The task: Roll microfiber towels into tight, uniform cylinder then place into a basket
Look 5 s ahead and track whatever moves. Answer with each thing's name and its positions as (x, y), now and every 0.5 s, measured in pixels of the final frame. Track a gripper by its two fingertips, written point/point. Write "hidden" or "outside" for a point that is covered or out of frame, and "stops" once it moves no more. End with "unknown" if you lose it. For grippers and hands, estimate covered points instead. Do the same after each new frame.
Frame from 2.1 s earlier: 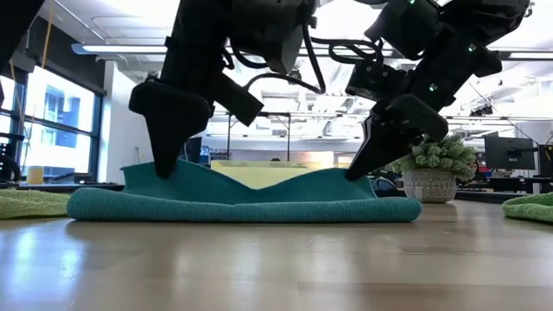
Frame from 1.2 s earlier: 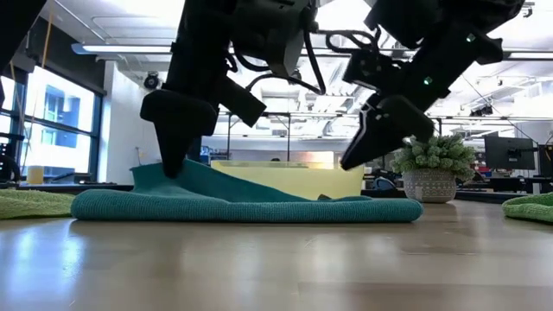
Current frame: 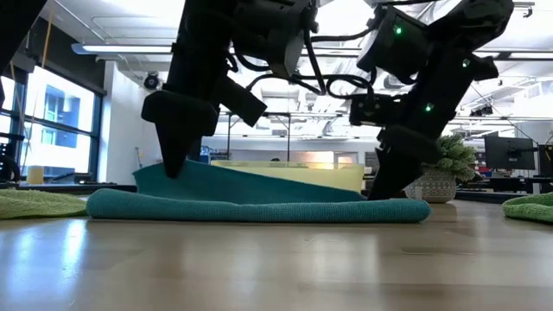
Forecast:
robot's right gripper: (368, 205)/(368, 202) (368, 198)/(369, 197) (363, 196)/(364, 193) (350, 190)/(350, 187) (350, 206)/(350, 203) (351, 203)/(351, 203) (353, 189)/(353, 189) (352, 184)/(352, 180) (359, 197)/(359, 194) (360, 205)/(361, 201) (345, 202)/(344, 193)

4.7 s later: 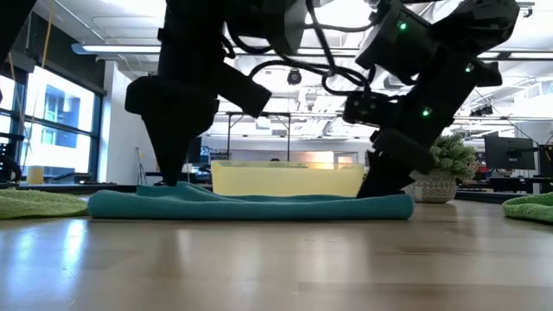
teal microfiber towel: (249, 205) (254, 203) (254, 204) (258, 209) (261, 214) (310, 215) (363, 215) (375, 215) (375, 215) (370, 215) (370, 215)
robot's left gripper: (174, 169)/(172, 173) (173, 169)/(171, 173) (188, 176)/(185, 182) (187, 208)/(184, 214) (243, 180)/(239, 180) (141, 160)/(125, 160) (129, 95)/(109, 92) (156, 32)/(146, 26) (255, 120)/(254, 119) (280, 193)/(280, 193) (284, 210)/(284, 210)
robot's right gripper: (357, 213)/(358, 208) (343, 192)/(343, 186) (357, 194)/(359, 191) (377, 205)/(376, 198) (335, 170)/(337, 167) (359, 213)/(358, 208) (397, 198)/(393, 191) (408, 153)/(400, 150) (352, 164)/(347, 161) (340, 218)/(337, 211) (337, 223)/(335, 216)

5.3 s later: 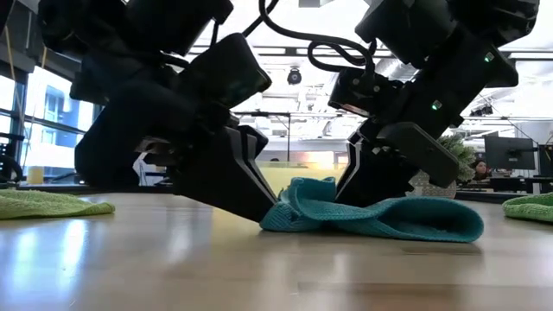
robot's left gripper: (278, 211)/(278, 211) (240, 199)/(240, 199) (275, 176)/(275, 176) (283, 171)/(283, 171) (282, 176)/(282, 176) (285, 187)/(285, 187) (277, 197)/(277, 197) (280, 160)/(280, 160) (291, 186)/(291, 186) (290, 185)/(290, 185) (260, 186)/(260, 186)

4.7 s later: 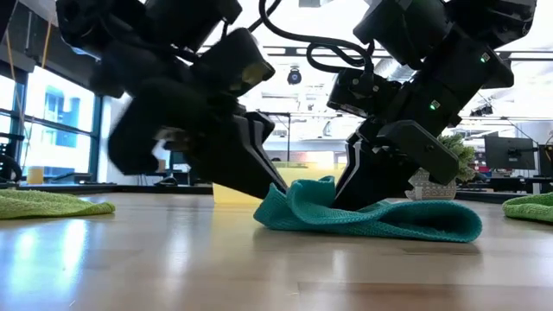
teal microfiber towel: (365, 215) (365, 214) (365, 214) (365, 214) (365, 214) (365, 214) (365, 214) (364, 214) (369, 215) (380, 218) (394, 221)
robot's left gripper: (288, 186)/(288, 186) (239, 198)/(239, 198) (262, 160)/(258, 158) (271, 161)/(260, 158) (277, 167)/(271, 163) (274, 181)/(271, 180) (274, 187)/(273, 187) (248, 194)/(247, 194) (265, 104)/(258, 98) (321, 115)/(325, 110) (318, 175)/(321, 174)
robot's right gripper: (337, 226)/(334, 220) (337, 226)/(334, 220) (337, 226)/(334, 220) (337, 226)/(334, 220) (337, 226)/(334, 219) (336, 226)/(334, 219) (336, 225)/(333, 219) (336, 225)/(333, 219) (338, 212)/(335, 207) (373, 175)/(367, 177) (414, 229)/(406, 227)

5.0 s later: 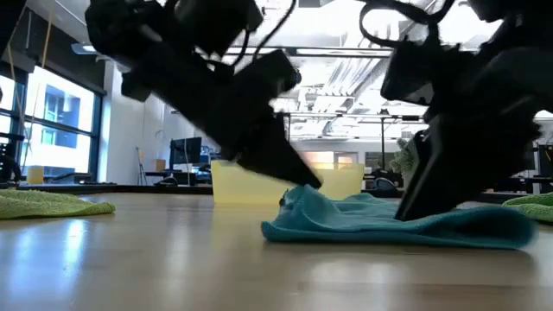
teal microfiber towel: (394, 221) (420, 225) (432, 226) (432, 225) (429, 225) stops
robot's left gripper: (318, 175)/(321, 174) (309, 185)/(311, 185) (344, 130)/(346, 122) (351, 203)/(357, 201) (377, 167)/(384, 162) (361, 111)/(359, 96) (332, 148)/(317, 161) (344, 124)/(346, 125) (335, 134)/(320, 129) (323, 164)/(300, 179) (339, 196)/(315, 219)
robot's right gripper: (414, 229)/(406, 227) (455, 237)/(438, 233) (428, 213)/(417, 206) (413, 216)/(405, 208) (416, 195)/(407, 189) (530, 167)/(496, 165) outside/(488, 188) outside outside outside outside

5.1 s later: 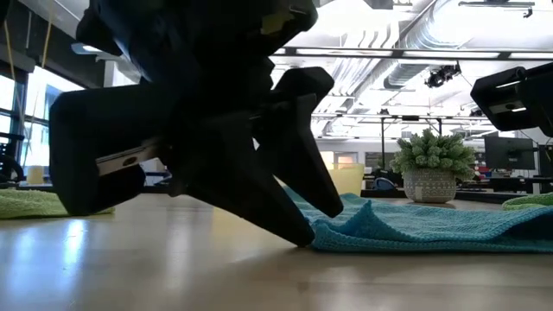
teal microfiber towel: (425, 224) (441, 225) (442, 225) (435, 230) (424, 238) (416, 242) (411, 248) (406, 255) stops
robot's left gripper: (340, 195)/(317, 218) (359, 214)/(333, 240) (341, 234)/(333, 241) (325, 237)/(324, 238) (293, 246)/(289, 250) (278, 219)/(274, 223) (279, 127)/(255, 119) (318, 159)/(266, 179) (327, 229)/(251, 284) (292, 252)/(244, 285) (292, 258)/(267, 276)
robot's right gripper: outside outside outside outside outside outside/(545, 138) outside/(547, 144) outside outside/(542, 230) outside outside

